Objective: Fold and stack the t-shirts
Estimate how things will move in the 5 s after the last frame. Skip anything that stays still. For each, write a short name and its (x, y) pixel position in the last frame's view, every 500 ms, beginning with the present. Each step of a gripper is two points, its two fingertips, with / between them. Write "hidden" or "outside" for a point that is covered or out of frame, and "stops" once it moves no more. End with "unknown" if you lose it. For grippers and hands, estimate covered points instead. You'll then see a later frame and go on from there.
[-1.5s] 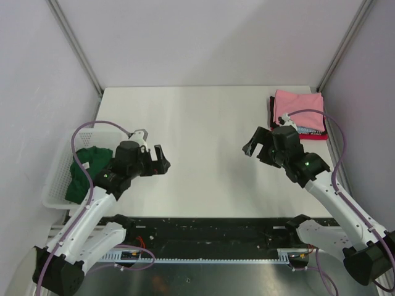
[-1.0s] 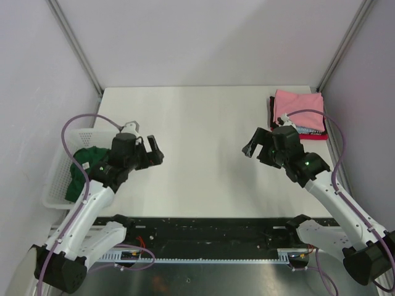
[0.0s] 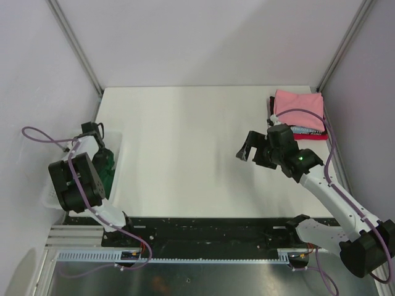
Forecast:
dark green t-shirt: (90, 175) (122, 149) (153, 123) (190, 141) (204, 158) stops
robot's left gripper: (93, 180)/(103, 163) (93, 159)/(93, 159) (126, 96)/(126, 96) (184, 144)/(202, 146) (168, 155)/(180, 154) (174, 168)/(185, 168) (175, 174)/(185, 174) (184, 160)/(184, 160) (175, 163)/(182, 162) (176, 178)/(185, 177) (183, 175)/(189, 174)
robot's right gripper: (238, 155)/(257, 161) (236, 157)/(254, 162) (238, 152)/(256, 158) (244, 151)/(261, 158) (225, 164)/(242, 166) (216, 171)/(233, 171) (211, 175)/(227, 176) (206, 175)/(221, 176) (205, 174)/(212, 175) (211, 166)/(211, 166) (212, 167)/(212, 167)

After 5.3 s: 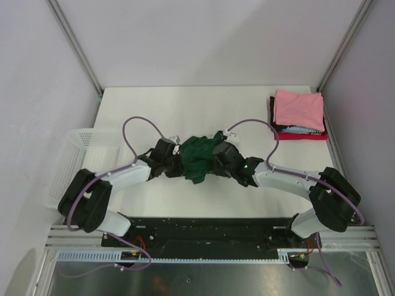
dark green t-shirt: (203, 157) (213, 154) (206, 145) (200, 140) (190, 146) (189, 151) (189, 152) (189, 152) (192, 153) (196, 154) (198, 159)
robot's left gripper: (186, 174)/(186, 174) (182, 137)/(182, 137) (164, 116)/(164, 116) (163, 101)/(163, 101) (147, 110)/(147, 110) (144, 122)/(144, 122) (144, 122)/(144, 122) (144, 122)/(144, 122) (140, 121)/(140, 121) (134, 121)/(134, 121) (141, 135)/(141, 135)
robot's right gripper: (213, 167)/(213, 167) (233, 134)/(233, 134) (228, 123)/(228, 123) (235, 98)/(235, 98) (195, 157)/(198, 157) (237, 174)/(245, 176) (238, 176)/(247, 179) (233, 172)/(238, 173) (245, 152)/(245, 152) (261, 154)/(261, 154) (257, 174)/(266, 177)

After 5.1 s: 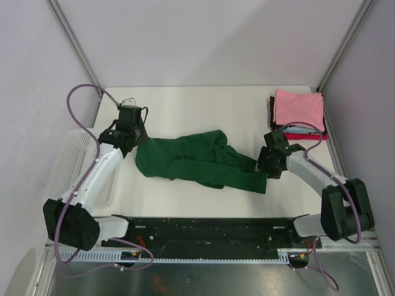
dark green t-shirt: (199, 161) (199, 161) (198, 160) (198, 159) (198, 145) (189, 144) (206, 143) (199, 58) (203, 103) (204, 132) (204, 132)
robot's left gripper: (143, 137)/(143, 137) (144, 136)/(144, 136) (144, 136)/(144, 136) (143, 136)/(143, 136) (130, 112)/(130, 112) (94, 90)/(94, 90) (139, 66)/(139, 66) (110, 17)/(110, 17) (140, 134)/(140, 134) (144, 154)/(144, 154) (137, 158)/(146, 151)
robot's right gripper: (257, 172)/(267, 176) (262, 187)/(273, 192) (258, 187)/(268, 191) (258, 184)/(258, 184) (283, 126)/(283, 126) (320, 105)/(320, 105) (283, 82)/(283, 82) (303, 40)/(303, 40) (269, 143)/(269, 143) (267, 163)/(267, 163) (271, 168)/(271, 168)

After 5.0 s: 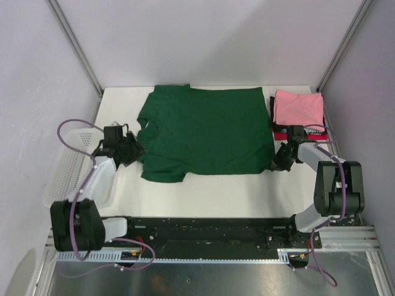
dark green t-shirt: (204, 132) (204, 132) (204, 132) (204, 133) (204, 134) (205, 139) stops
robot's left gripper: (137, 158)/(146, 151) (141, 178)/(147, 174) (141, 178)/(147, 174) (141, 175)/(147, 171) (143, 173)/(143, 173) (142, 178)/(142, 178) (145, 186)/(145, 186) (140, 182)/(140, 182) (139, 184)/(139, 184) stops
robot's right gripper: (271, 168)/(271, 168) (267, 168)/(267, 168) (267, 167)/(267, 167) (267, 167)/(267, 167) (268, 167)/(268, 167) (273, 179)/(273, 179) (276, 178)/(283, 184) (276, 186)/(281, 191) (276, 185)/(281, 190) (276, 185)/(280, 190) (279, 187)/(279, 187)

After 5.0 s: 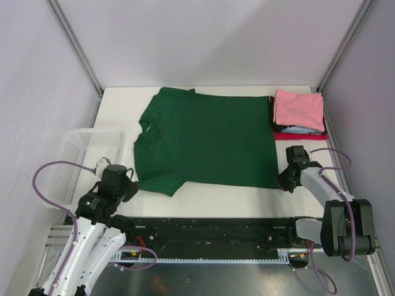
dark green t-shirt: (206, 141) (203, 144) (203, 143) (203, 138) (203, 134) (203, 134) stops
robot's left gripper: (137, 185)/(137, 185) (130, 190)/(130, 190) (136, 166)/(136, 166) (152, 136)/(152, 136) (151, 127)/(151, 127) (146, 127)/(146, 127) (144, 128)/(144, 128) (145, 127)/(145, 127) (146, 124)/(146, 124) (146, 126)/(146, 126) (139, 128)/(151, 124)
robot's right gripper: (279, 187)/(279, 187) (280, 187)/(280, 187) (278, 172)/(278, 172) (274, 161)/(274, 161) (275, 157)/(275, 157) (277, 156)/(277, 156) (275, 150)/(275, 150) (275, 151)/(275, 151) (278, 152)/(278, 152) (276, 151)/(276, 151) (269, 140)/(276, 144)

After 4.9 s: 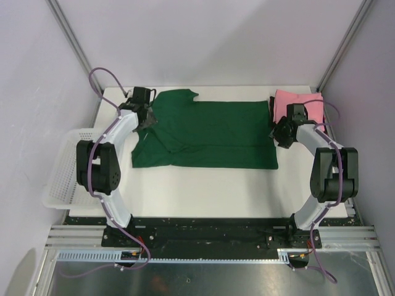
robot's left gripper: (139, 128)/(150, 124) (144, 152)/(146, 151) (137, 160)/(137, 160) (132, 161)/(132, 161) (144, 151)/(146, 150) (161, 150)/(164, 149) (170, 151)/(174, 150) (173, 151)/(174, 150) (175, 148)/(175, 148) (171, 153)/(176, 152) (172, 153)/(176, 152)
robot's right gripper: (270, 139)/(278, 144) (259, 156)/(260, 157) (264, 167)/(265, 168) (269, 168)/(270, 169) (271, 171)/(272, 172) (268, 166)/(269, 166) stops

